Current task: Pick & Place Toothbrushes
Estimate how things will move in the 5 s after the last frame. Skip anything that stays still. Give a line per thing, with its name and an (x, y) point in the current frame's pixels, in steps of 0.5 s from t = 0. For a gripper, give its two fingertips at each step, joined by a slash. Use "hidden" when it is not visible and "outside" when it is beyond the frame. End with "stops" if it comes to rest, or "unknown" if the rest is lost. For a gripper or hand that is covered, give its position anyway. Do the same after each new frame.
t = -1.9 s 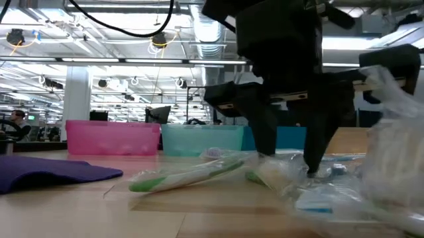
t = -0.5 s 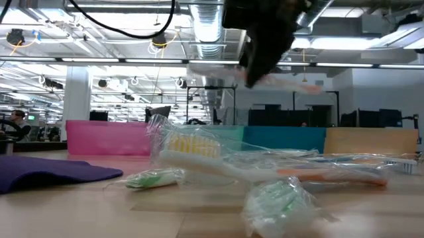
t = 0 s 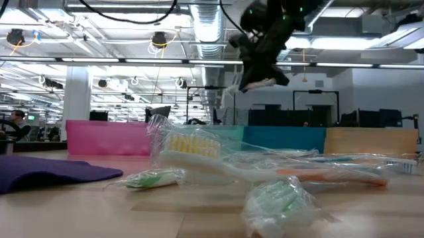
wrapped pale orange toothbrush: (250, 86) (257, 116) hidden hidden hidden hidden hidden hidden hidden hidden hidden
robot's right gripper: (240, 90)/(241, 90) (250, 122)/(250, 122) (252, 140)/(253, 140) (251, 139)/(253, 140) (249, 139)/(254, 140) (242, 126)/(255, 131) (230, 70)/(238, 77) (225, 34)/(232, 45) (222, 8)/(227, 23) (241, 21)/(241, 35) (258, 56)/(255, 70)

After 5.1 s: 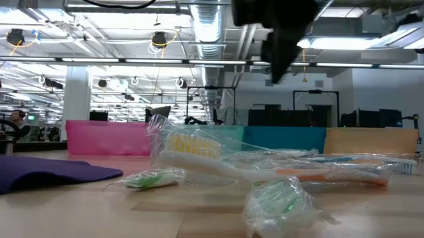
wrapped blue and white toothbrush: (361, 162) (361, 162) (361, 162) (361, 162) (361, 162) (361, 162) (361, 162) (360, 162) (354, 162) (348, 162) (347, 162)
robot's right gripper: (276, 68)/(272, 81) (305, 92)/(311, 98) (316, 82)/(326, 90) (349, 98)/(347, 106) (356, 138)/(334, 134) (361, 158)/(332, 151) (370, 159)/(339, 152) (366, 159)/(332, 150) (353, 157)/(319, 146) (358, 177)/(323, 168) (351, 172)/(331, 167)

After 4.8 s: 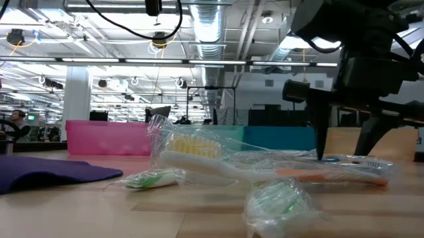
wrapped blue and white toothbrush: (348, 162) (347, 161) (334, 141) (304, 93) (273, 65) hidden hidden hidden hidden hidden hidden
robot's right gripper: (354, 174)/(322, 165) (348, 171)/(344, 170) (337, 148)/(334, 148) (290, 85)/(288, 85) (237, 21)/(236, 22) outside outside outside outside outside outside

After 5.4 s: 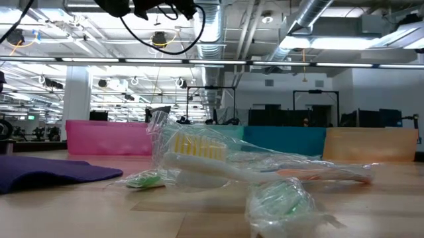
wrapped blue and white toothbrush: hidden hidden hidden hidden hidden hidden hidden hidden (207, 8) (196, 46) (165, 87)
robot's left gripper: outside outside outside outside outside outside outside outside outside (203, 52)/(203, 51) (167, 109)/(168, 108)

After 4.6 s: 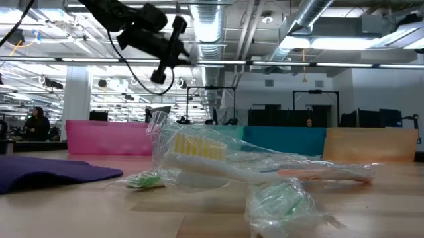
wrapped blue and white toothbrush: (193, 56) (157, 95) (127, 119) hidden hidden hidden hidden hidden hidden hidden hidden
robot's left gripper: (198, 63)/(199, 62) (160, 112)/(161, 112) (128, 121)/(129, 121) (116, 134)/(117, 133) (121, 139)/(122, 139) (121, 141)/(126, 140) (116, 141)/(133, 138) (126, 121)/(141, 115) (149, 63)/(156, 49) (150, 35)/(152, 14) (164, 15)/outside

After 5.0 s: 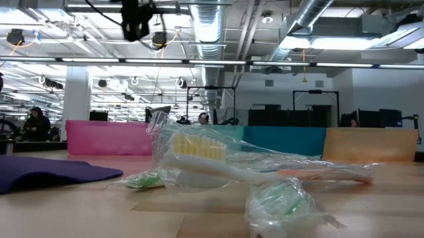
robot's left gripper: (164, 15)/outside outside outside outside outside outside outside stops
robot's right gripper: outside outside outside (260, 32)/(260, 50) (263, 43)/(259, 54) (284, 83)/(277, 89) (267, 128)/(262, 131) (268, 160)/(265, 160) (271, 161)/(267, 161) (274, 163)/(273, 163) (279, 165)/(279, 165)

